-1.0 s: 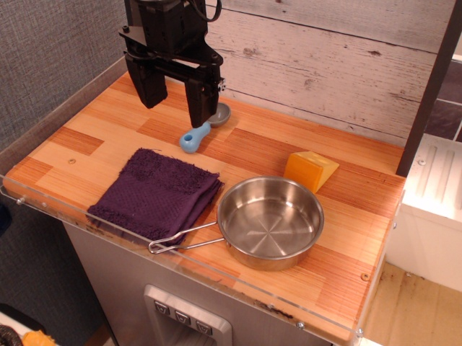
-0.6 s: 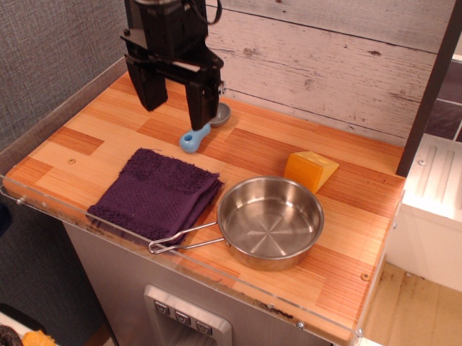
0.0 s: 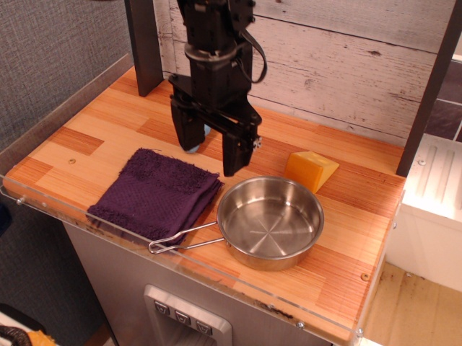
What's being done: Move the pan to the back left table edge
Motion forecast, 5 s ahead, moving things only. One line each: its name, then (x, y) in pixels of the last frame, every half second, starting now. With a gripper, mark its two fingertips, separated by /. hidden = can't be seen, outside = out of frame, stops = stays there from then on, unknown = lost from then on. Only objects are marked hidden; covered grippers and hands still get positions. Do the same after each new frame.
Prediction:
silver metal pan: (268, 223) (268, 223) (268, 223) (274, 225) (284, 224) (281, 195) (223, 117) (167, 102) (126, 113) (131, 119) (136, 124)
black robot gripper: (192, 148)/(232, 174) (208, 174)/(244, 203) (226, 190)/(260, 219) (235, 206)/(256, 223) (247, 206)/(255, 214) (250, 175)/(258, 183) (199, 110)/(206, 117) (144, 94)/(152, 100) (105, 106)/(113, 111) (103, 103)/(117, 112) (100, 100)/(121, 114)

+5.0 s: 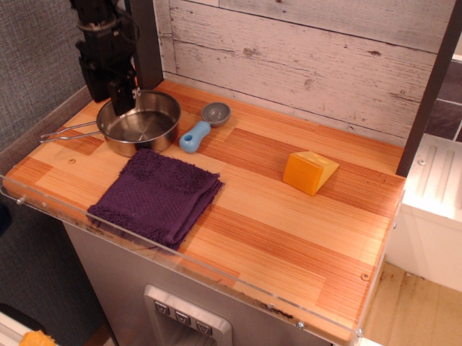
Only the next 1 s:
black robot gripper: (100, 100)/(121, 114) (118, 91)/(150, 105) (135, 82)/(178, 97)

